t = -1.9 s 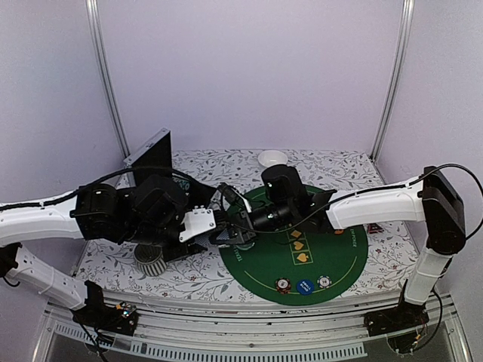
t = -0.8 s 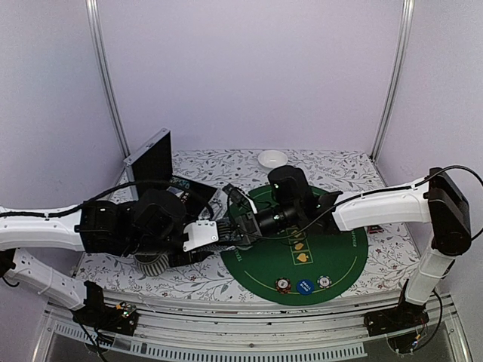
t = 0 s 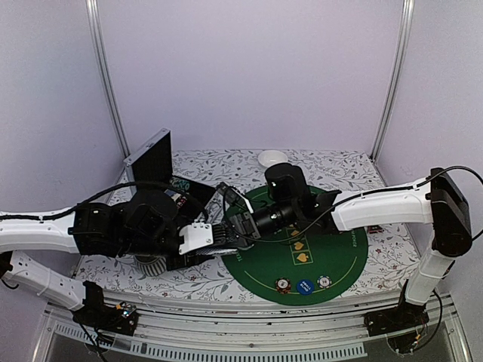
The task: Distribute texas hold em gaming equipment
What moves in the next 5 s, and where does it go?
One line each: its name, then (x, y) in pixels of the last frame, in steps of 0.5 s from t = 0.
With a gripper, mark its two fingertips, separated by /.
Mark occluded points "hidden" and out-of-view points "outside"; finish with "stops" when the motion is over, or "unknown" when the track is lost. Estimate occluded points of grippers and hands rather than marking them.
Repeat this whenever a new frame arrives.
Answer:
blue-backed playing card: (214, 247) (212, 247) (213, 247) (214, 245) (215, 245) (218, 243) (221, 242) (229, 243) (229, 241) (244, 227) (282, 197)
robot's left gripper: (211, 239)/(213, 257) (209, 226)/(215, 265) (209, 232)/(214, 259) stops
robot's right gripper: (209, 245)/(213, 244) (210, 244)/(212, 244) (211, 244)/(212, 244) (210, 248)/(214, 248) (211, 244)/(218, 243) (221, 239)/(232, 236) (230, 239)/(239, 236) (235, 238)/(240, 236) (238, 233)/(238, 233) (244, 224)/(244, 224) (294, 190)/(294, 190)

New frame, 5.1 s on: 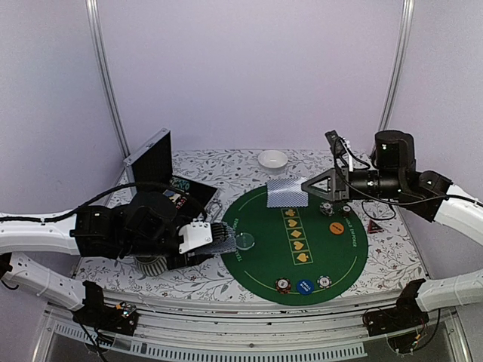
blue-backed playing card: (288, 192) (296, 206) (304, 220) (309, 214) (308, 194) (307, 182) (312, 186) (317, 190) (321, 193) hidden hidden
robot's right gripper: (303, 187)/(303, 187) (322, 206)/(322, 206) (319, 219)/(319, 219) (326, 204)/(326, 204) (317, 192)/(317, 192) (314, 175)/(314, 175) (320, 181)/(320, 181) (330, 192)/(330, 192) (327, 187)/(336, 188) (293, 145)/(314, 137) (223, 241)/(234, 223)

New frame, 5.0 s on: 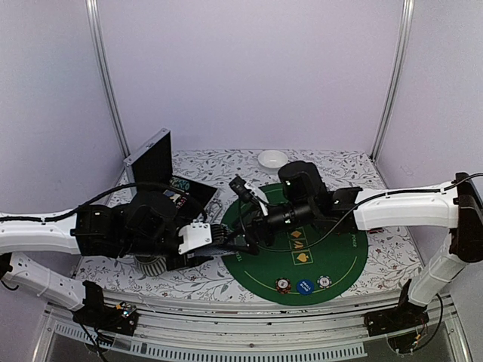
blue-backed playing card: (213, 243) (211, 241) (215, 238) (220, 235) (225, 233) (244, 237) (269, 244) (252, 279) stops
robot's right gripper: (221, 243)/(232, 225) (212, 240)/(227, 229) (220, 239)/(235, 227) (226, 236)/(233, 230) (233, 230)/(233, 230) (255, 210)/(255, 210) (277, 243)/(277, 243) (257, 274)/(257, 274) (248, 251)/(268, 238) (241, 204)/(254, 188) (209, 238)/(221, 226)

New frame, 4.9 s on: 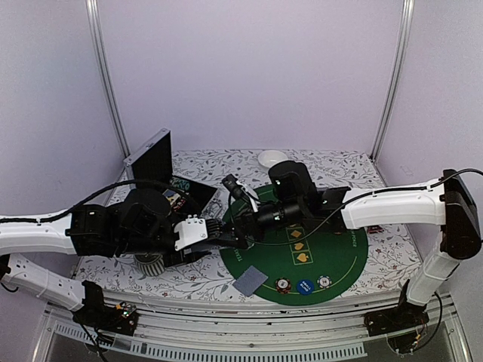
blue-backed playing card: (210, 238) (210, 238) (215, 235) (222, 237) (224, 238) (230, 236) (255, 211) (305, 181) (324, 178) (321, 190) (320, 191)
robot's right gripper: (211, 239)/(223, 227) (211, 239)/(224, 231) (221, 237)/(231, 231) (224, 233)/(227, 231) (225, 233)/(232, 230) (233, 231)/(233, 231) (267, 195)/(267, 195) (331, 143)/(331, 143) (328, 173)/(328, 173) (327, 187)/(327, 187) (327, 185)/(334, 186)

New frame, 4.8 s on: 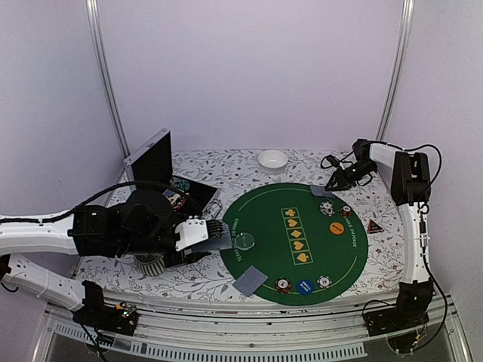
blue-backed playing card: (210, 238) (210, 238) (210, 237) (210, 237) (211, 236) (213, 234) (217, 231) (222, 227) (221, 228) (232, 220) (249, 233)
robot's right gripper: (326, 189)/(329, 190) (336, 160)/(354, 156) (255, 168)/(268, 149) (208, 231)/(220, 216) (211, 233)/(228, 222) (220, 230)/(225, 227) (225, 226)/(225, 226) (230, 221)/(231, 221) (227, 227)/(230, 225) (235, 222)/(235, 222) (280, 197)/(280, 197)

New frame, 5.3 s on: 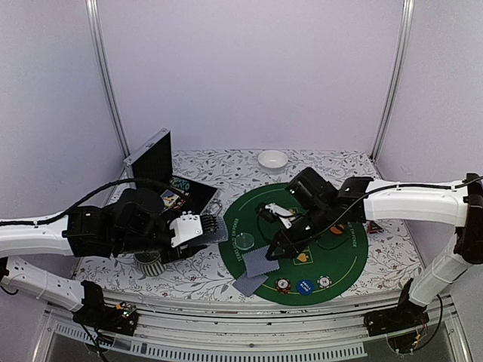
blue-backed playing card: (260, 261) (247, 280) (245, 285) (246, 288) stops
blue-backed playing card: (206, 232) (206, 232) (206, 232) (206, 232) (206, 232) (206, 232) (210, 230) (215, 229) (218, 228) (221, 228) (222, 227)
robot's right gripper: (268, 258)/(268, 258) (250, 279)/(250, 279) (255, 282)/(257, 280) (248, 260)/(264, 244) (240, 213)/(258, 197) (205, 228)/(222, 216) (217, 227)/(231, 219) (221, 226)/(223, 225) (225, 225)/(227, 223) (227, 225)/(230, 223) (236, 220)/(236, 220)

